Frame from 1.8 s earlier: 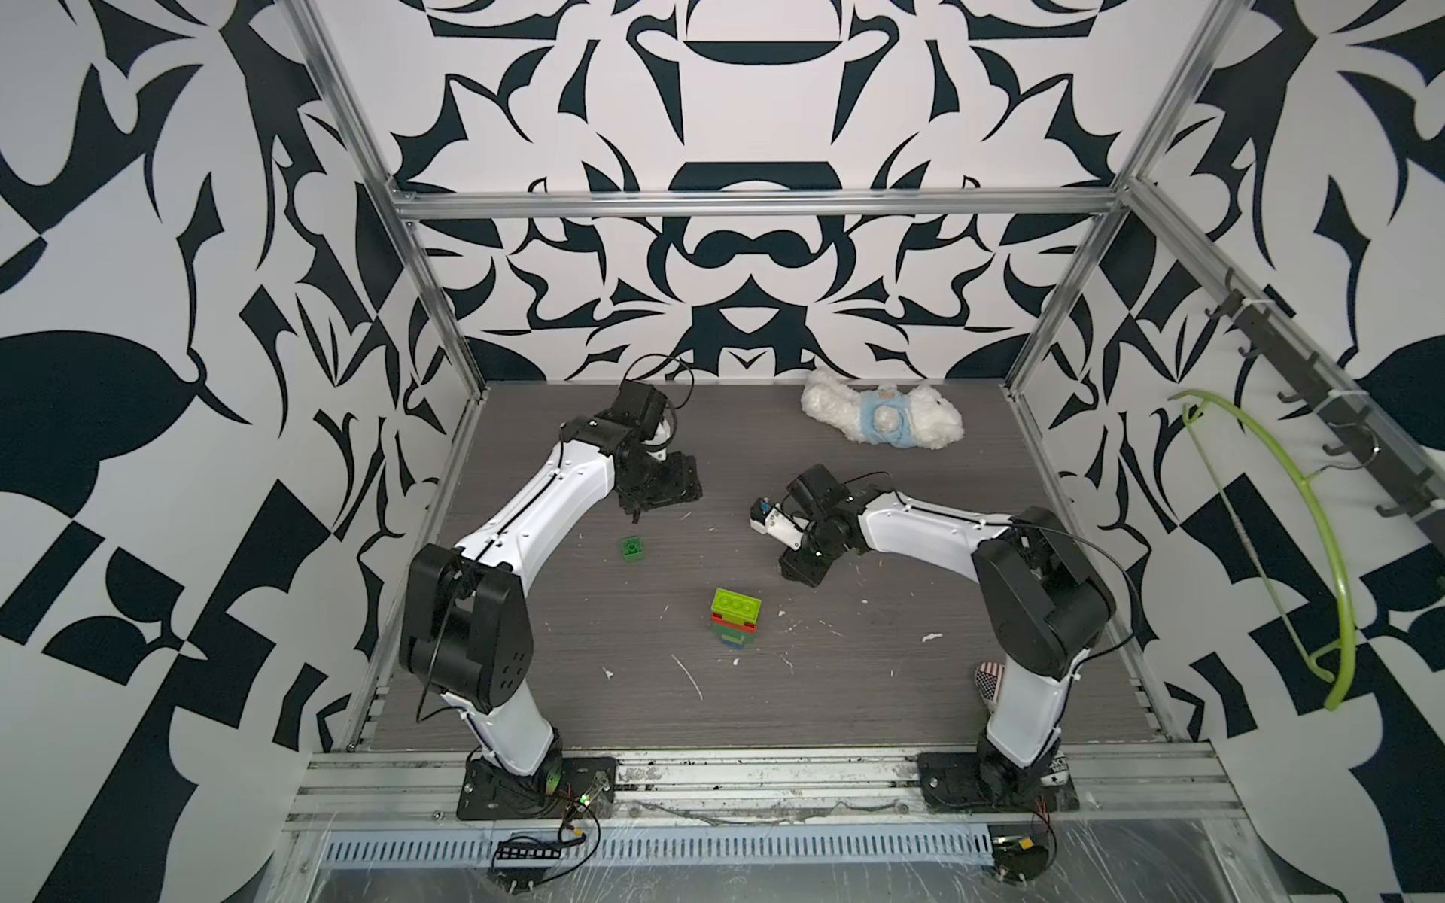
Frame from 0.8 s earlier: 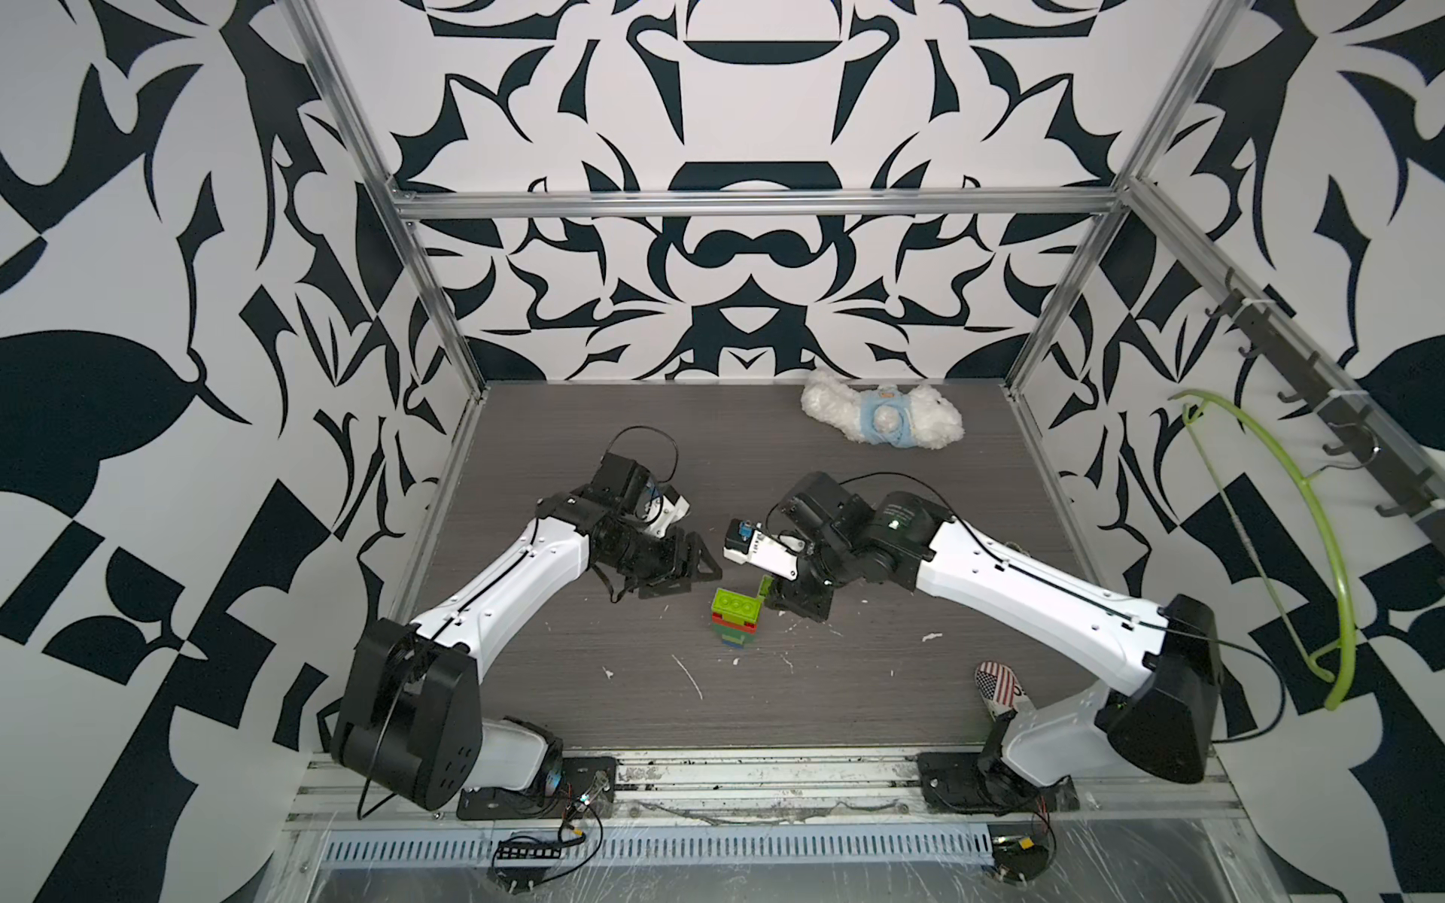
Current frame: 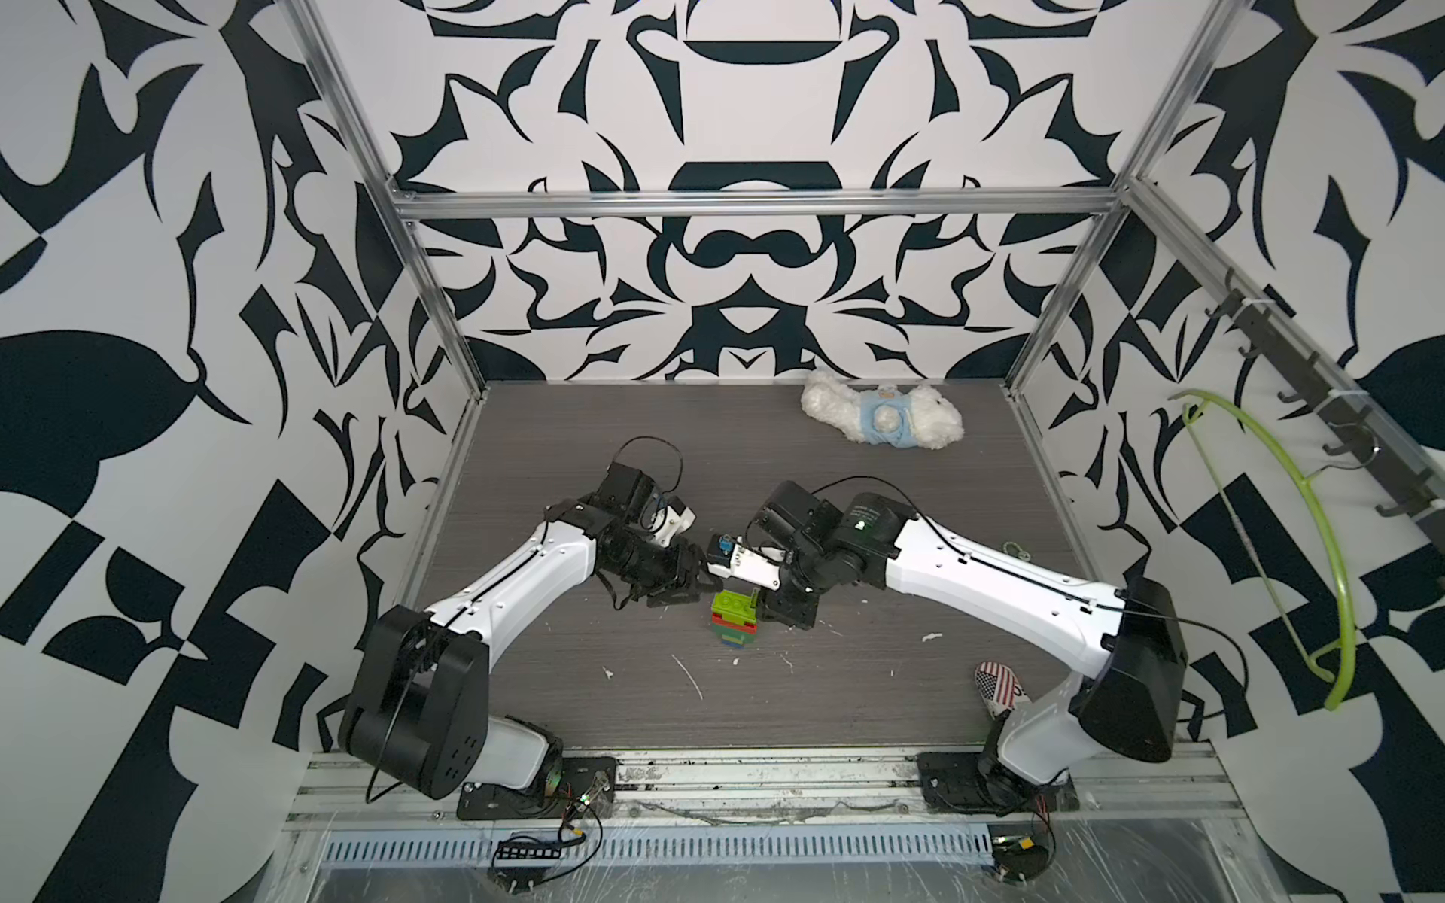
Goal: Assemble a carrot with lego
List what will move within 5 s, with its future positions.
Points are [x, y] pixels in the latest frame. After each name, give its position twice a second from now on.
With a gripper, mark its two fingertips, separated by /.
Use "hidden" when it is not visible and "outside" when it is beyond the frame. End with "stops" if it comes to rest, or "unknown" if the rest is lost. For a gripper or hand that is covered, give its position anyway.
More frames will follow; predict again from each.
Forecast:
robot's left gripper: [698, 597]/[721, 588] [699, 597]/[722, 588] [699, 598]/[721, 589] [699, 599]/[721, 591] [699, 600]/[720, 591] [696, 600]/[722, 589] [656, 537]/[690, 527] [621, 524]/[650, 549] [618, 524]/[629, 560] [630, 532]/[634, 553] [640, 522]/[641, 540]
robot's right gripper: [755, 614]/[760, 595] [757, 617]/[762, 598] [755, 619]/[760, 599] [754, 619]/[759, 600] [753, 620]/[758, 600] [750, 625]/[757, 594] [750, 603]/[763, 556] [776, 566]/[799, 532] [780, 570]/[800, 538] [777, 572]/[798, 541] [794, 581]/[815, 560]

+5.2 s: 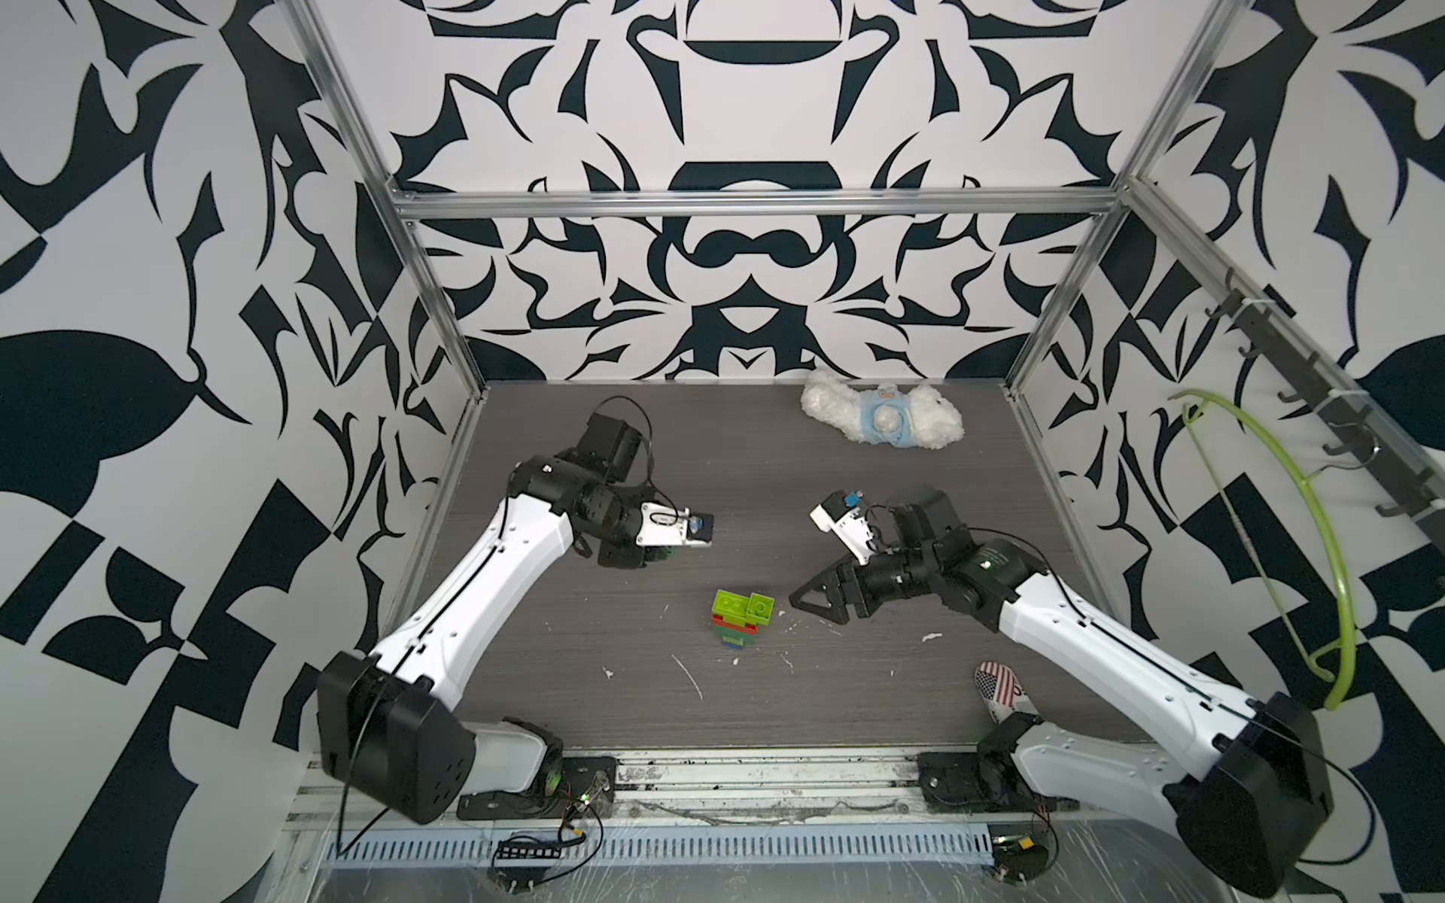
robot's left gripper: [665, 534]/[662, 555] [704, 580]/[694, 600] [719, 572]/[709, 591] [721, 582]/[714, 602] [714, 589]/[709, 610] stops
robot's right gripper: [791, 599]/[811, 584] [780, 603]/[798, 596] [762, 603]/[777, 601] stops

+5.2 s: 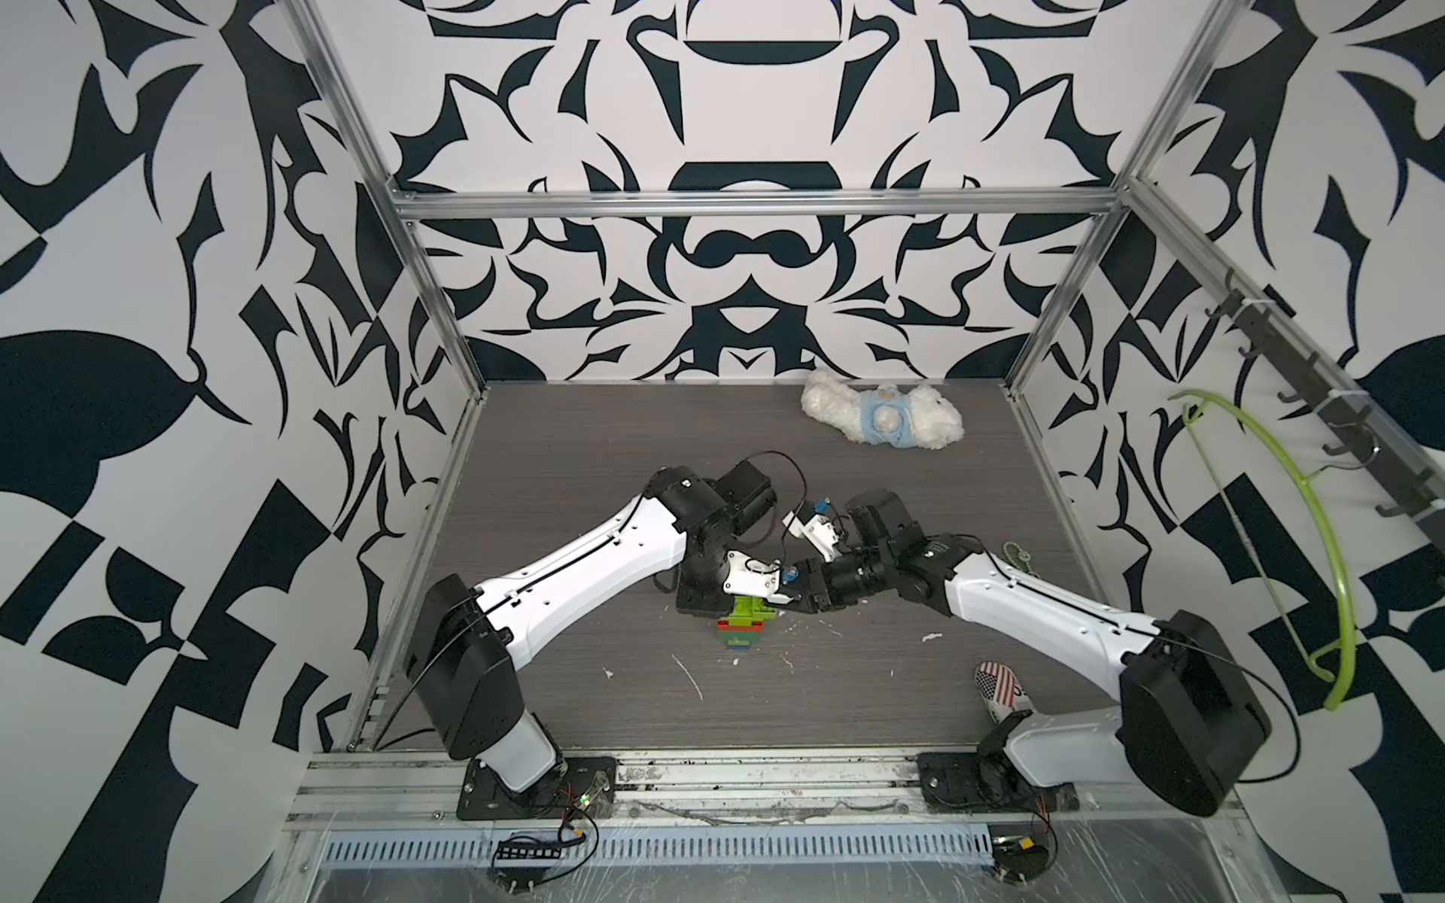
multicolour lego stack: [741, 619] [743, 619] [744, 620] [748, 625] [752, 634] [752, 634] [759, 605] [765, 569] [755, 556] [757, 568] [759, 572]
small lime lego brick: [765, 607] [768, 607] [774, 610] [787, 620] [799, 637] [799, 637] [805, 600] [807, 554] [796, 536] [800, 548] [802, 553]
small dark green lego brick: hidden hidden [704, 677] [718, 709] stops
robot's left gripper: [719, 595]/[716, 616] [724, 596]/[719, 627] [721, 578]/[720, 616] [718, 575]/[725, 619] [726, 580]/[740, 621] [754, 605]/[762, 649] [766, 617]/[769, 638] [766, 554]/[773, 575] [749, 548]/[752, 571] [751, 552]/[753, 575] [755, 558]/[755, 580]
robot's right gripper: [764, 601]/[778, 599] [765, 600]/[779, 598] [766, 603]/[782, 602] [756, 589]/[773, 586] [783, 589]/[805, 577] [852, 547]/[877, 549] [856, 552]/[880, 554] [830, 552]/[850, 543] [782, 587]/[794, 545] [777, 585]/[781, 536] [766, 585]/[766, 564]

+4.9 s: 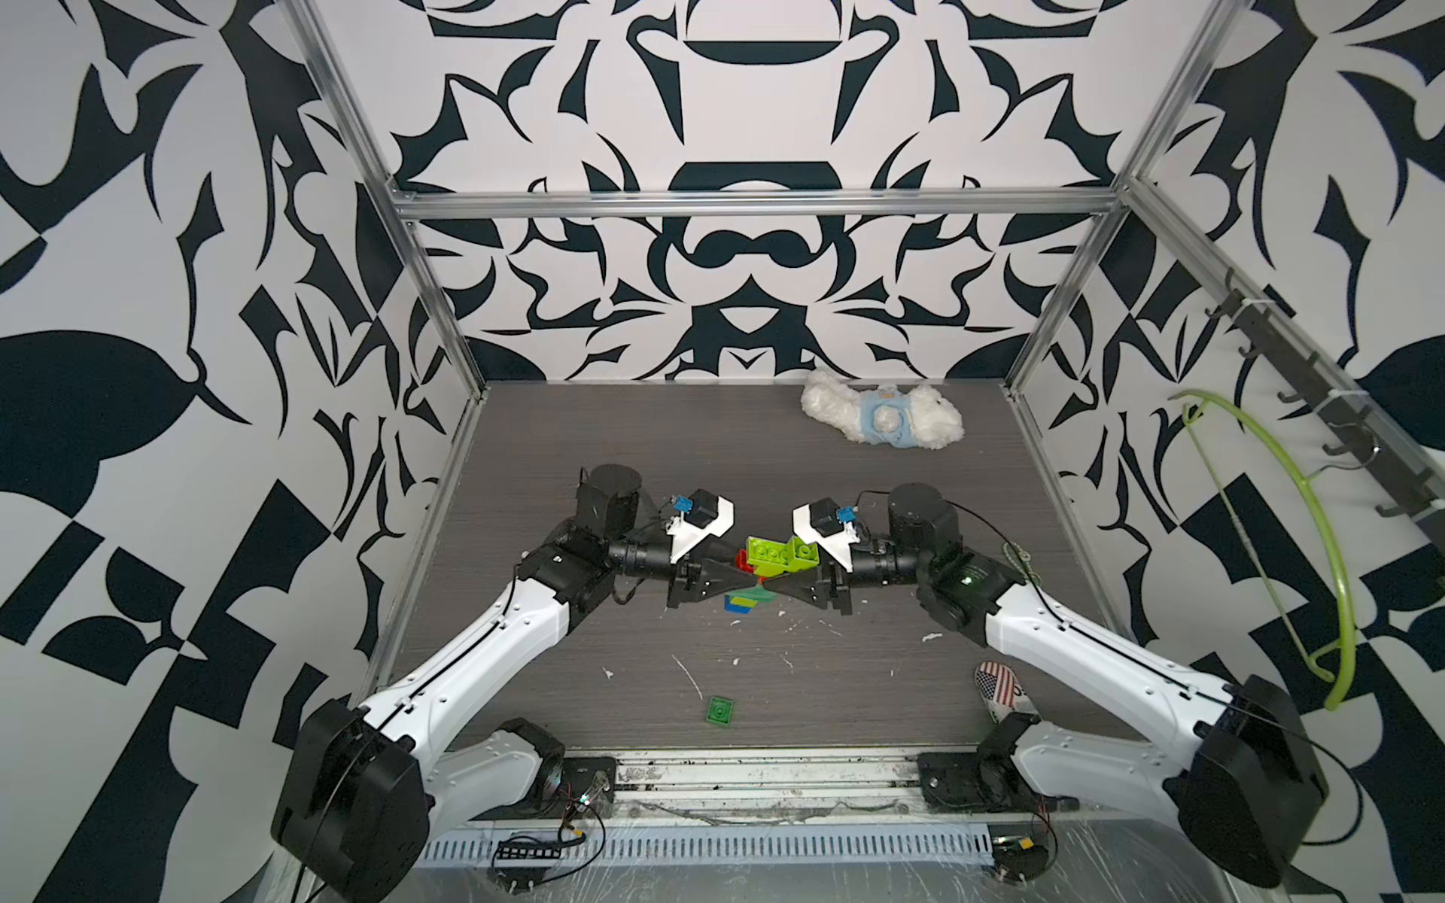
multicolour lego stack: [759, 571] [760, 577] [751, 591] [741, 604] stops
small lime lego brick: [802, 553] [799, 560] [782, 575] [765, 588] stops
robot's left gripper: [754, 556]/[755, 578] [754, 553]/[755, 585] [702, 509]/[721, 547] [683, 501]/[708, 535] [682, 503]/[708, 536] [680, 513]/[706, 544] [666, 516]/[694, 538] [711, 662]/[707, 717] [720, 676]/[716, 725] [716, 698]/[712, 733] [718, 702]/[715, 726]
robot's right gripper: [765, 586]/[766, 561] [768, 592]/[768, 570] [749, 604]/[751, 585] [743, 610]/[745, 591] [743, 614]/[746, 586] [756, 621]/[766, 570] [774, 627]/[796, 578] [841, 562]/[875, 536] [833, 571]/[863, 545] [831, 577]/[858, 552] [829, 581]/[857, 556]

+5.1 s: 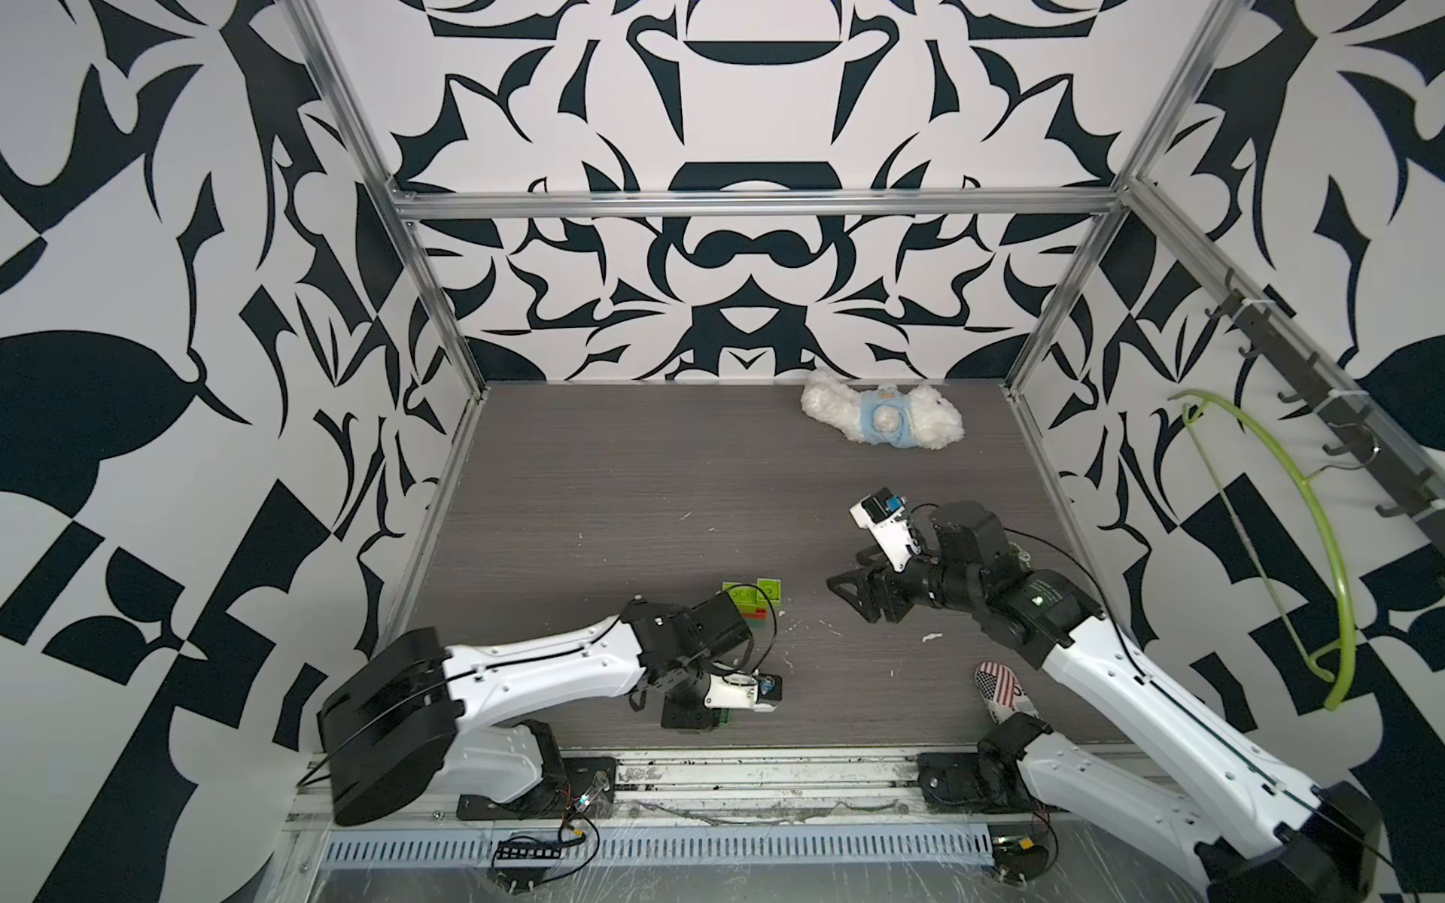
small dark green lego brick: [718, 709] [717, 612] [725, 576] [728, 580] [727, 587] [729, 587] [730, 590] [731, 591] [731, 591] hidden hidden
robot's left gripper: [714, 699]/[712, 724] [701, 577]/[705, 601] [722, 564]/[724, 586] [720, 578]/[721, 601] [717, 582]/[717, 604] stops
robot's right gripper: [828, 582]/[856, 558] [784, 574]/[807, 566] [765, 574]/[783, 575] [761, 582]/[777, 583] stops

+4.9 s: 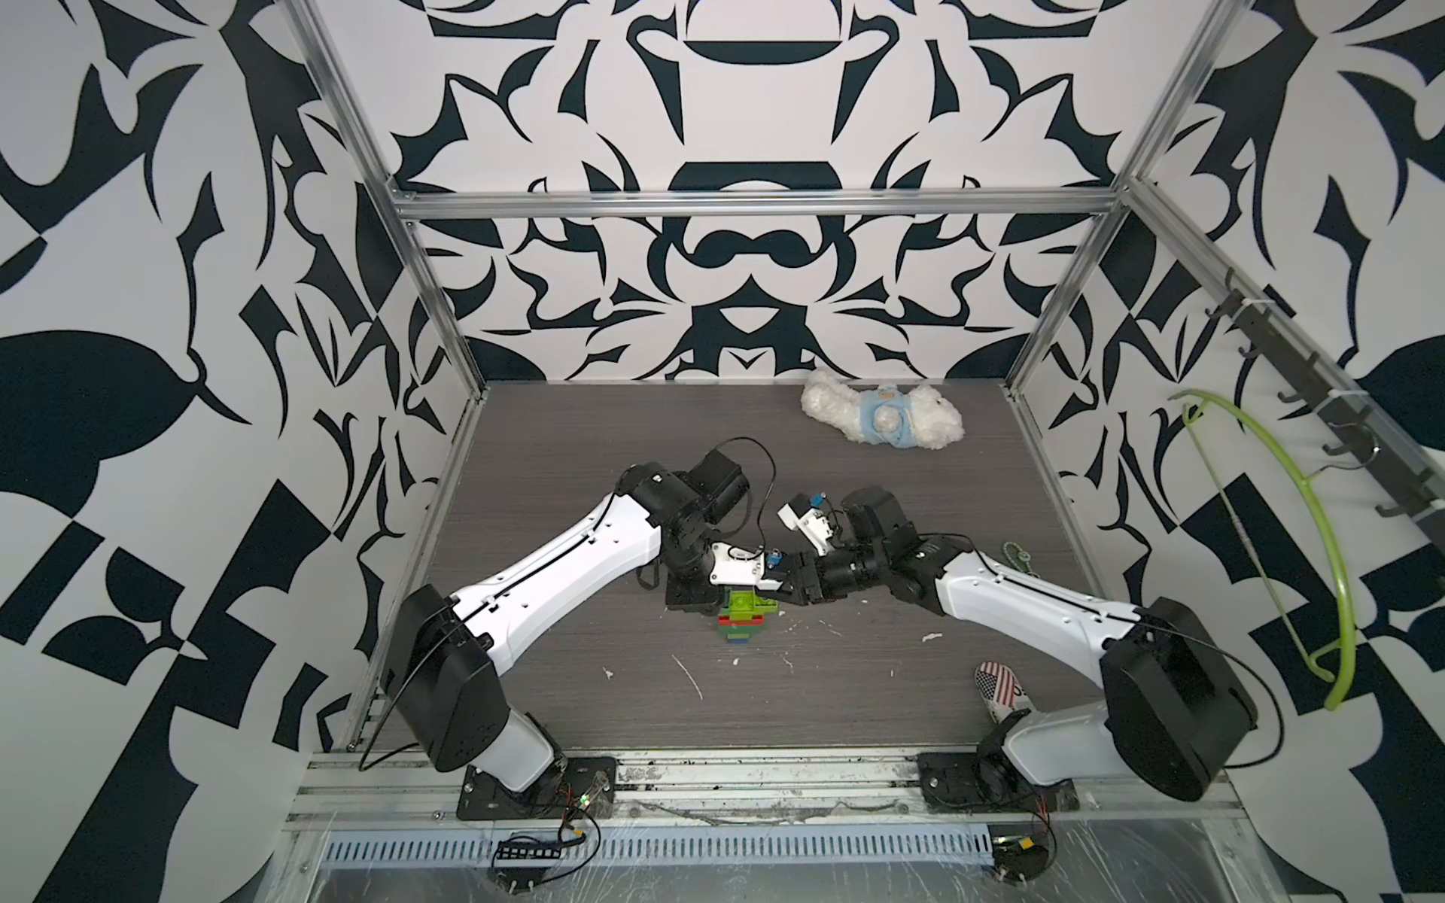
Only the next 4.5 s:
robot's left gripper: [713, 589]/[712, 612] [715, 589]/[715, 611] [714, 591]/[714, 613] [715, 591]/[715, 613] [716, 596]/[716, 618] [716, 596]/[716, 619] [722, 595]/[722, 622] [724, 595]/[725, 622] [729, 586]/[731, 615] [732, 556]/[741, 595]

